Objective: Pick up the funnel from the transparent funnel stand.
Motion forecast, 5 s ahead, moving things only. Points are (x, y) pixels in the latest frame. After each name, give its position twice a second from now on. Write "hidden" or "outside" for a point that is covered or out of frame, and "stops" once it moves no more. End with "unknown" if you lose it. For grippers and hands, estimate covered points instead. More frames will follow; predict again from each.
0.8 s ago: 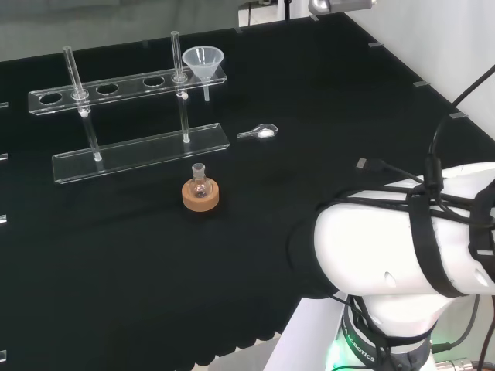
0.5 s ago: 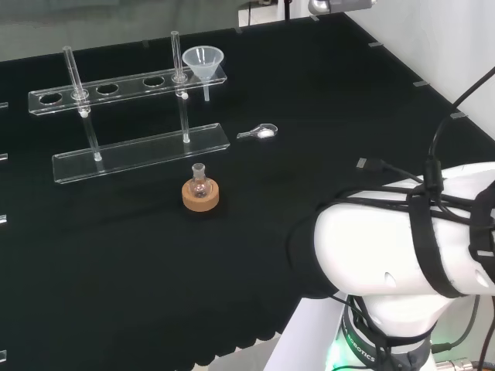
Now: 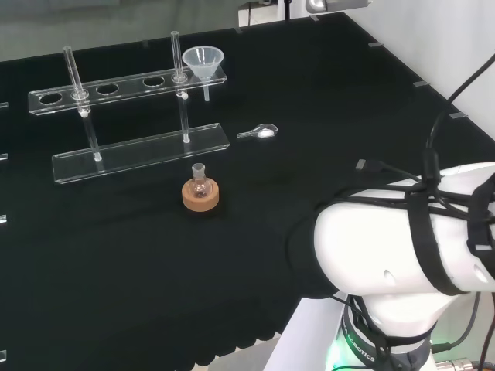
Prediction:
robot's hand: outside outside outside outside outside (191, 12) (186, 30) (190, 46) (191, 53) (191, 55) (192, 60)

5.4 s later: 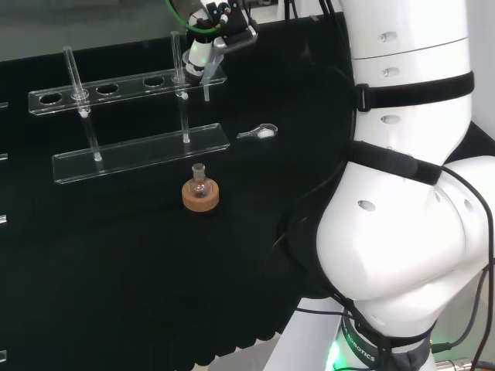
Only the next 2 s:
translucent plastic funnel: (203, 66) (204, 63) (204, 59) (204, 48) (204, 30)
robot's hand: (193, 60) (197, 63) (201, 62) (205, 37) (202, 25)

